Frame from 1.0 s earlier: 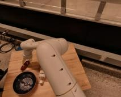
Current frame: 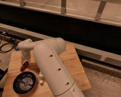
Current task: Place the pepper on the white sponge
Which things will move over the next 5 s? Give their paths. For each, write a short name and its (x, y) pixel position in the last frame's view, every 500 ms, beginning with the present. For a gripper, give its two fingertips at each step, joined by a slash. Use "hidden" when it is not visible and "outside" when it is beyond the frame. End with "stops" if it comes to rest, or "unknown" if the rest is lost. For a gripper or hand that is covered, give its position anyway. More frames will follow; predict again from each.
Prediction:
dark red pepper: (24, 66) (26, 66) (28, 65) (29, 65) (31, 65) (33, 65) (34, 65) (36, 65) (38, 64) (39, 65) (41, 65)
robot's right gripper: (21, 65)/(29, 64) (24, 65)/(28, 64) (24, 64)/(28, 64) (23, 59)/(27, 59) (24, 56)/(28, 56) (27, 57)/(31, 57) (30, 58)/(34, 57) (32, 59)/(36, 59) (38, 61)/(41, 61) (39, 62)/(43, 62) (40, 62)/(44, 62)

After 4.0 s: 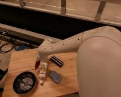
dark red pepper: (38, 64) (39, 65) (41, 65) (42, 65) (44, 66) (45, 66) (47, 67) (48, 67) (52, 68) (55, 69) (56, 71)
robot's right gripper: (38, 61)/(41, 61) (39, 62)/(43, 62) (40, 62)/(44, 62) (42, 59)/(46, 59) (47, 61)/(51, 62) (50, 63)/(54, 63) (51, 63)/(54, 64) (49, 63)/(53, 64) (53, 64)/(56, 65) (56, 66)/(60, 67) (57, 67)/(61, 69)

